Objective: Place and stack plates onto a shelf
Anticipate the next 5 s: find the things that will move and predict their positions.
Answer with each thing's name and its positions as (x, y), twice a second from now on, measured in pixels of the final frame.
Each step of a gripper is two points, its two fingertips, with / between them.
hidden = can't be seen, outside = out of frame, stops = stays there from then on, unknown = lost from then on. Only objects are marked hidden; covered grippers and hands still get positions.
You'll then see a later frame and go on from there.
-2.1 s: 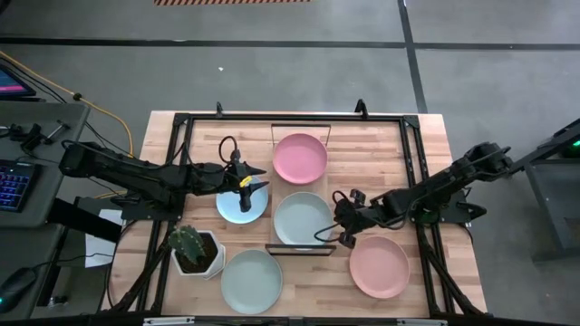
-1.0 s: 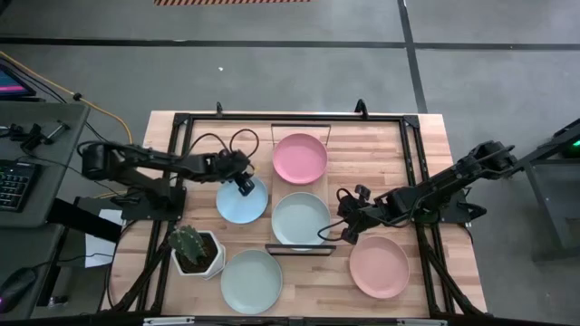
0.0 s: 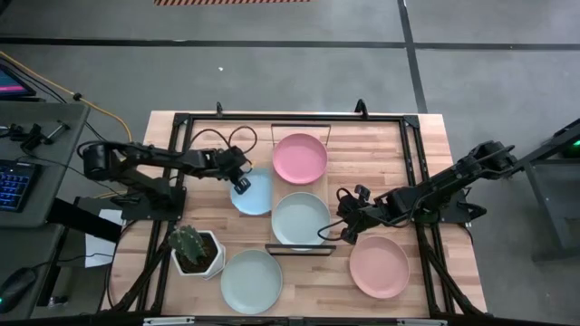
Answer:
light blue plate: (255, 191) (248, 174) (260, 190) (285, 209) (297, 214) (300, 217) stops
robot's left gripper: (242, 172)/(242, 173) (226, 154)/(226, 154) (244, 164)/(244, 164) (274, 181)/(274, 181) (289, 188)/(289, 189) (292, 188)/(293, 191) (279, 172)/(281, 179) (268, 172)/(270, 178) stops
robot's right gripper: (337, 215)/(337, 215) (337, 214)/(337, 214) (337, 211)/(337, 211) (336, 198)/(336, 198) (336, 196)/(336, 196) (336, 196)/(336, 196) (345, 194)/(345, 194) (358, 228)/(358, 226) (368, 244)/(370, 235) (371, 241)/(373, 233) (372, 240)/(372, 239)

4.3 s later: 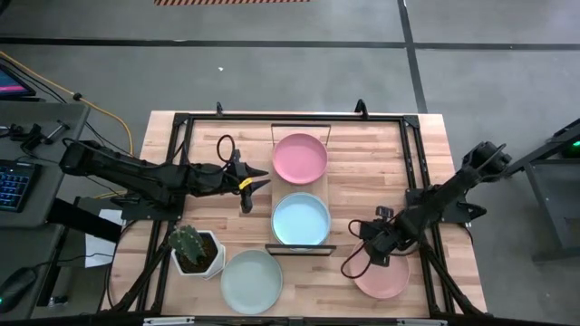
pale pink plate: (380, 267) (376, 264) (372, 261) (365, 236) (355, 196) (322, 164) (305, 158) stops
robot's left gripper: (269, 174)/(270, 180) (269, 174)/(270, 180) (269, 174)/(270, 180) (269, 174)/(270, 180) (269, 173)/(270, 180) (269, 173)/(271, 179) (269, 173)/(270, 180) (269, 173)/(270, 180) (268, 174)/(270, 180) (269, 180)/(270, 187) (269, 186)/(269, 193)
robot's right gripper: (370, 243)/(372, 235) (372, 241)/(372, 237) (376, 237)/(376, 237) (378, 217)/(378, 217) (375, 176)/(375, 176) (344, 148)/(344, 148) (328, 145)/(328, 145) (323, 143)/(326, 141) (317, 154)/(325, 146) (335, 167)/(342, 157) (354, 173)/(362, 163)

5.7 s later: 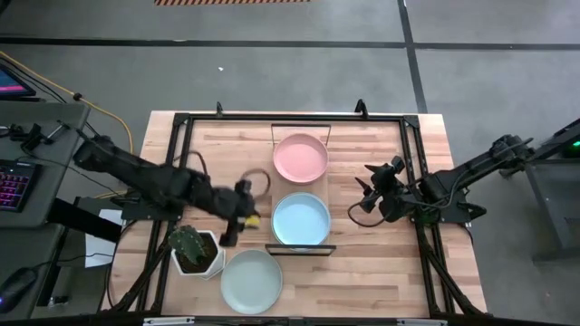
grey-green plate: (252, 282) (252, 282) (252, 282) (252, 282) (252, 281) (252, 280) (252, 281) (251, 281) (239, 292) (255, 264) (280, 227)
robot's left gripper: (261, 217)/(258, 226) (253, 251)/(249, 264) (252, 245)/(250, 258) (249, 248)/(250, 261) (249, 249)/(249, 261) (250, 243)/(251, 255) (249, 245)/(249, 256) (249, 249)/(249, 249) (242, 257)/(242, 257) (251, 243)/(251, 243) (278, 175)/(278, 175)

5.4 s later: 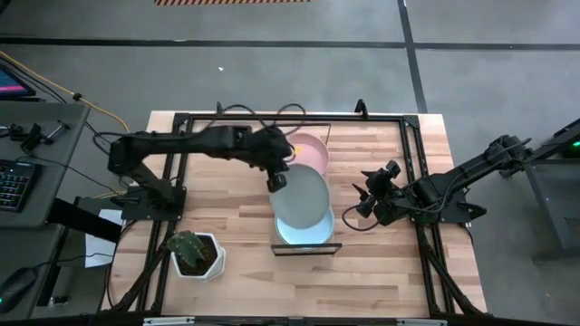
grey-green plate: (299, 197) (301, 208) (304, 219) stops
robot's left gripper: (287, 167)/(287, 167) (294, 187)/(294, 187) (299, 192)/(299, 194) (295, 181)/(295, 189) (280, 183)/(279, 191) (248, 192)/(248, 197) (237, 194)/(237, 194) (232, 193)/(232, 193) stops
robot's right gripper: (353, 184)/(361, 174) (353, 184)/(361, 174) (353, 184)/(361, 174) (354, 184)/(361, 174) (354, 182)/(362, 172) (352, 183)/(359, 173) (355, 184)/(362, 173) (366, 186)/(369, 182) (353, 170)/(353, 170) (359, 178)/(359, 178) (359, 180)/(359, 180)

